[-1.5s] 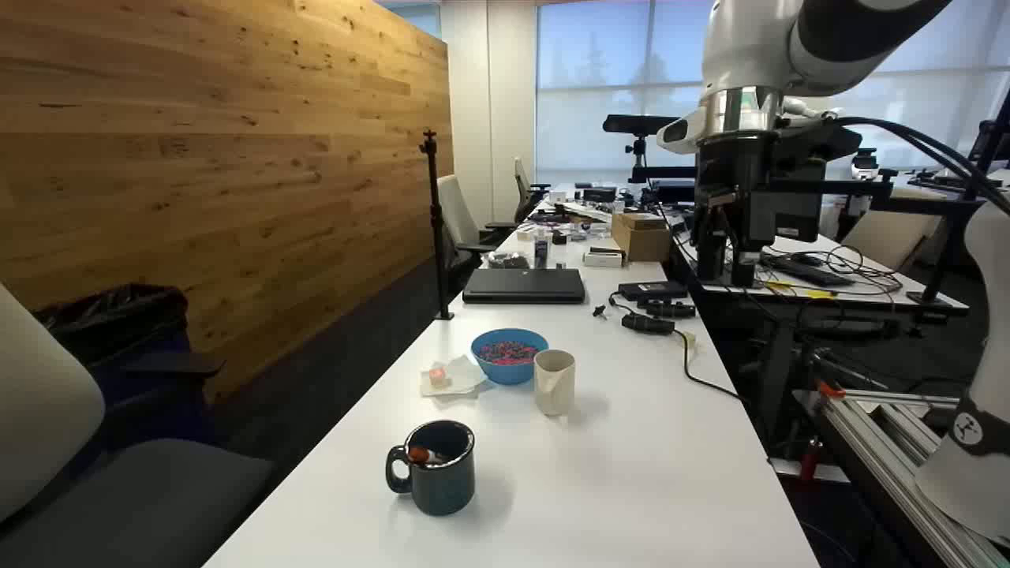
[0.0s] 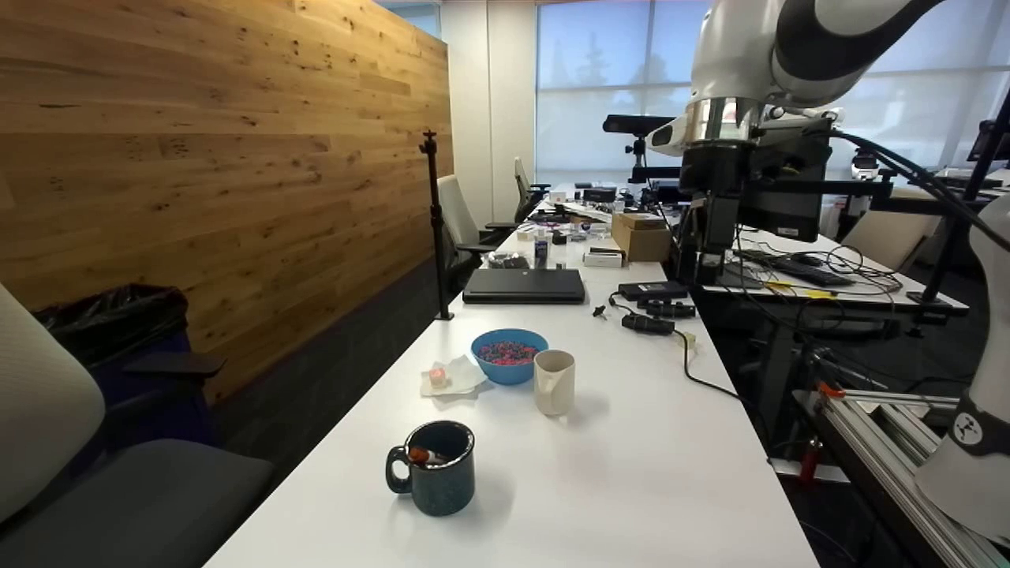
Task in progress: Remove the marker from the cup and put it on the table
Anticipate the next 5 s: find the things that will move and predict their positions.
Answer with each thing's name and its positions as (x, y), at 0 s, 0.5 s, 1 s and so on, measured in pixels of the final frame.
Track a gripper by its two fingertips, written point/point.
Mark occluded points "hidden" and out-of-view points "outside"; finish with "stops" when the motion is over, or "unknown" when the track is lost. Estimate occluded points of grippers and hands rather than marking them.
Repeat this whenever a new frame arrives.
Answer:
gripper: (686, 279)/(703, 287) (648, 268)/(656, 277) (630, 273)/(635, 284) (617, 277)/(621, 289) (591, 284)/(592, 298) (566, 296)/(568, 313) (568, 307)/(571, 326) (583, 308)/(587, 326) (579, 313)/(583, 333) (536, 323)/(537, 345) (493, 334)/(495, 358)

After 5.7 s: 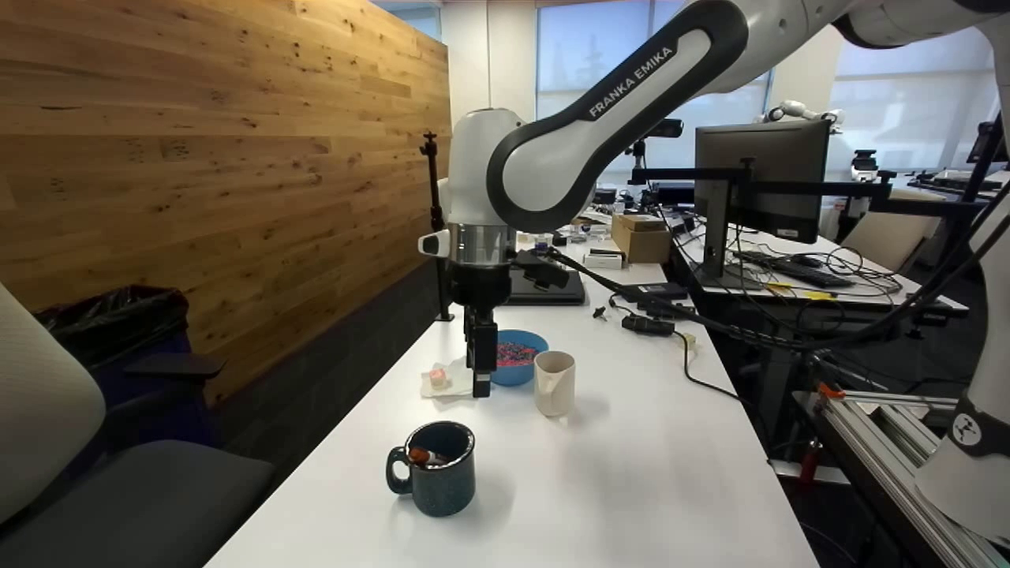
gripper: (474, 368)/(481, 396) (467, 368)/(473, 395) (462, 383)/(468, 412) (464, 386)/(471, 415) (458, 390)/(464, 421) (430, 401)/(436, 434) (416, 421)/(423, 457) (409, 417)/(417, 453) (409, 427)/(420, 464) stops

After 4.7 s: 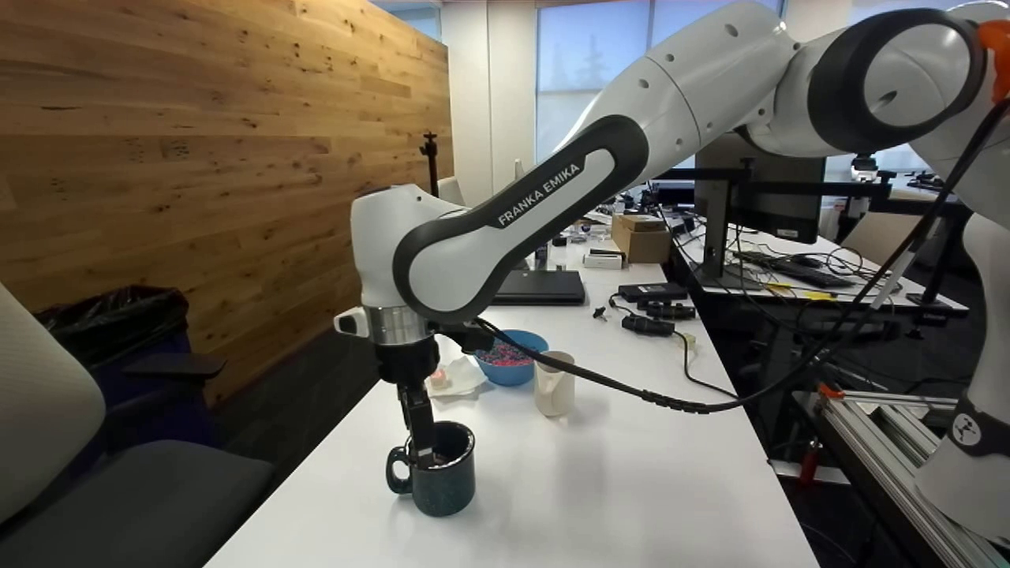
white marker with red cap: (436, 467) (436, 467) (436, 467) (439, 469) (442, 470) (439, 466) (420, 436) (394, 418) (363, 442) (350, 486) (364, 514)
gripper: (416, 428)/(427, 464) (418, 429)/(429, 466) (423, 442)/(430, 465) (423, 449)/(426, 457) (423, 449)/(426, 456) (420, 443)/(422, 451) (401, 413)/(403, 420) (376, 394)/(378, 402) (341, 410)/(345, 419) (328, 464)/(334, 474) (344, 497)/(350, 506)

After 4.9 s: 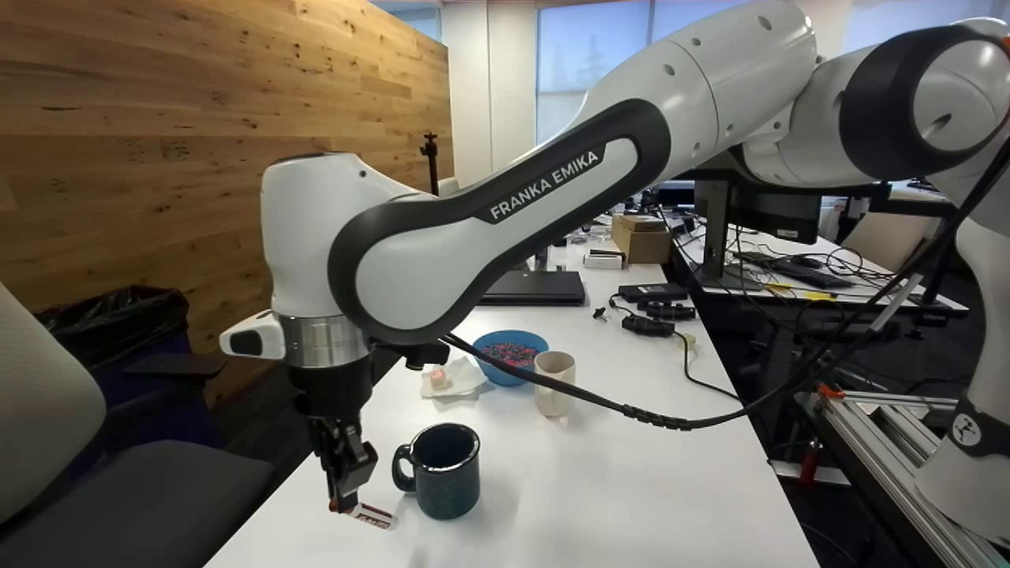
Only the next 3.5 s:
white marker with red cap: (361, 513) (379, 523) hidden hidden hidden hidden hidden hidden
gripper: (342, 495)/(348, 504) (358, 507)/(365, 516) (359, 500)/(375, 522) (351, 482)/(383, 525) (351, 478)/(383, 522) (360, 425)/(380, 467) (390, 394)/(396, 434) (404, 391)/(405, 433)

